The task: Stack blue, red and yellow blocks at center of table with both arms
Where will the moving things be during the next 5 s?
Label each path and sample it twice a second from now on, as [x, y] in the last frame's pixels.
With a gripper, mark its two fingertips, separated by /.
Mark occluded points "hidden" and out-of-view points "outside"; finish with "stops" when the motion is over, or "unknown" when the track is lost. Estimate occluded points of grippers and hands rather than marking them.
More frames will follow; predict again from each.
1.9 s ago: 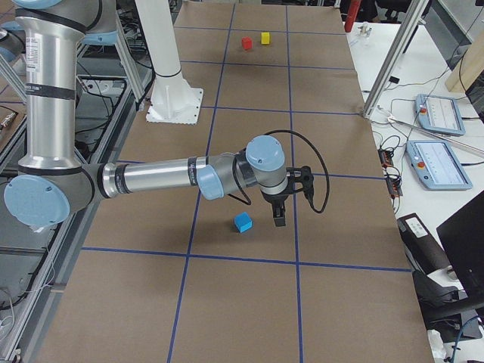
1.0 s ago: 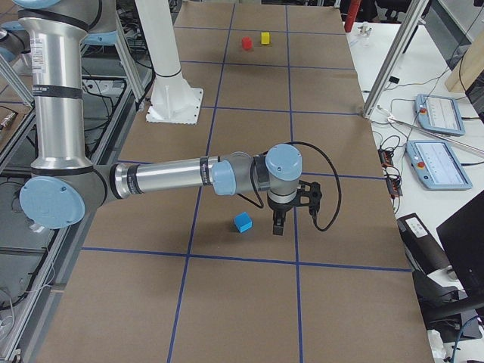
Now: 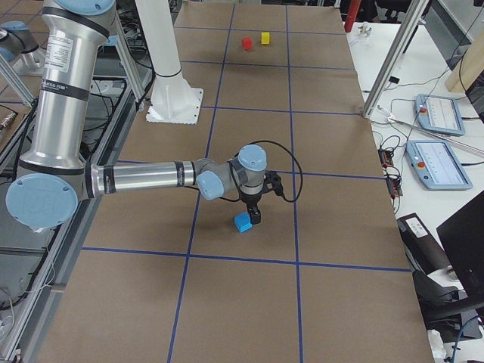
blue block: [243, 222] [243, 222] [243, 222] [243, 222] [249, 198] [256, 166] [264, 134] [266, 117] [268, 102] [268, 105] [269, 107]
robot's right gripper: [246, 202]/[253, 222] [237, 214]/[248, 232] [235, 210]/[245, 228] [237, 210]/[247, 228] [238, 218]/[246, 230] [249, 197]/[254, 207] [263, 129]/[264, 138] [265, 99]/[264, 106] [267, 101]/[266, 108] [268, 104]/[267, 111] [268, 104]/[268, 112]

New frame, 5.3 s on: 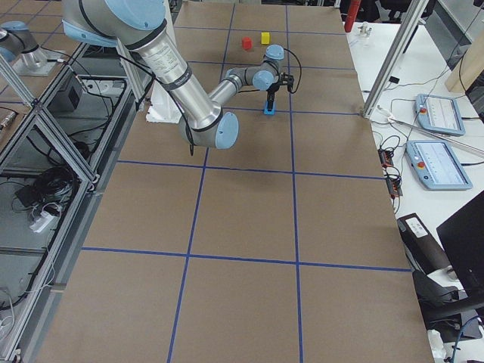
red block: [247, 43] [247, 43] [247, 43] [247, 43] [247, 43] [252, 50] [259, 59] [268, 77] [273, 91] [271, 97] [270, 101]
robot's left gripper: outside/[266, 1] [263, 15]/[264, 20] [251, 28]/[254, 35] [244, 35]/[248, 43] [244, 39]/[246, 45] [245, 43]/[247, 47] [257, 58]/[258, 61] [268, 78]/[267, 83] [273, 91]/[272, 97] [270, 96]/[269, 102] [270, 96]/[268, 103]
robot's right gripper: [270, 98]/[269, 110] [276, 97]/[275, 111] [276, 108]/[276, 124] [275, 110]/[276, 126] [276, 112]/[276, 128] [278, 116]/[278, 132] [277, 141]/[279, 158] [275, 163]/[278, 181] [274, 167]/[277, 185] stops

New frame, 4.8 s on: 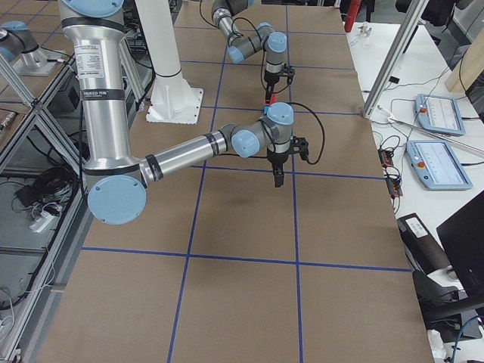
robot's left gripper: [270, 96]/[268, 102] [270, 96]/[269, 103] [270, 97]/[269, 103] [270, 97]/[269, 103] [270, 96]/[269, 104] [272, 89]/[272, 100] [273, 55]/[271, 64] [280, 26]/[277, 35] [277, 24]/[275, 32] [274, 25]/[275, 33] [269, 30]/[271, 37]

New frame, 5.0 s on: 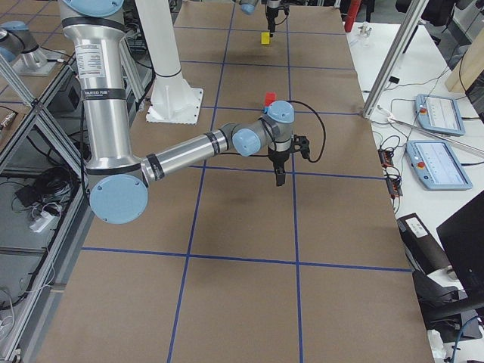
yellow block: [265, 38] [268, 39] [272, 41] [273, 47] [272, 67] [272, 85] [273, 93] stops
robot's left gripper: [269, 30]/[270, 37] [265, 35]/[266, 42] [264, 39]/[265, 43] [274, 47]/[275, 51] [271, 74]/[272, 79] [274, 91]/[275, 98] [274, 94]/[274, 101] [272, 91]/[273, 98] stops

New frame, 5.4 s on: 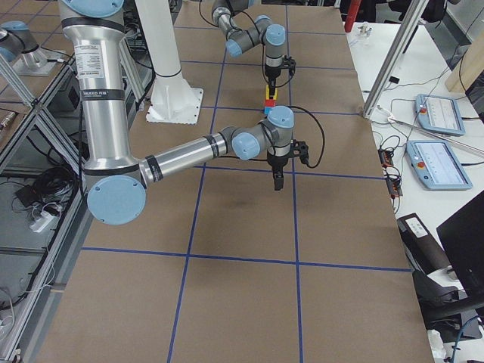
robot's left gripper: [272, 89]/[272, 98] [273, 79]/[273, 90] [274, 39]/[272, 49] outside/[282, 8] outside outside outside outside stops
robot's right gripper: [274, 171]/[277, 189] [275, 171]/[277, 189] [286, 170]/[287, 190] [282, 191]/[284, 216] [290, 195]/[291, 220] [298, 197]/[300, 221] [298, 199]/[300, 222] [293, 197]/[296, 220] [292, 196]/[296, 219] [294, 195]/[298, 217] [297, 191]/[302, 214]

